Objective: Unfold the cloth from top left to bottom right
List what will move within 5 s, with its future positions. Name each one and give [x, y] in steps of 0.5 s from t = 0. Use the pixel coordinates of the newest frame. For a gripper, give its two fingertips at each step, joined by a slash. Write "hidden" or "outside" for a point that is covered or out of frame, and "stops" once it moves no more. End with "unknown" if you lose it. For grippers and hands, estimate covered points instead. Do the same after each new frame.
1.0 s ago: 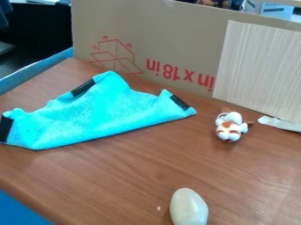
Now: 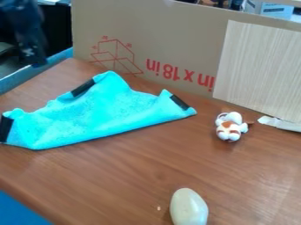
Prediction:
turquoise cloth with black tape: [94, 115] [94, 115] [94, 115] [94, 114] [95, 114] [95, 113] [95, 113] [96, 116] [100, 119] [106, 124] [98, 134]
black robot gripper: [40, 66]/[39, 57] [60, 76]/[58, 67] [74, 88]/[72, 77] [81, 91]/[79, 82] [84, 89]/[83, 83] [87, 87]/[86, 83] [90, 86]/[89, 82] [93, 101]/[93, 97] [83, 140]/[84, 136] [64, 158]/[66, 153] [62, 173]/[64, 168]

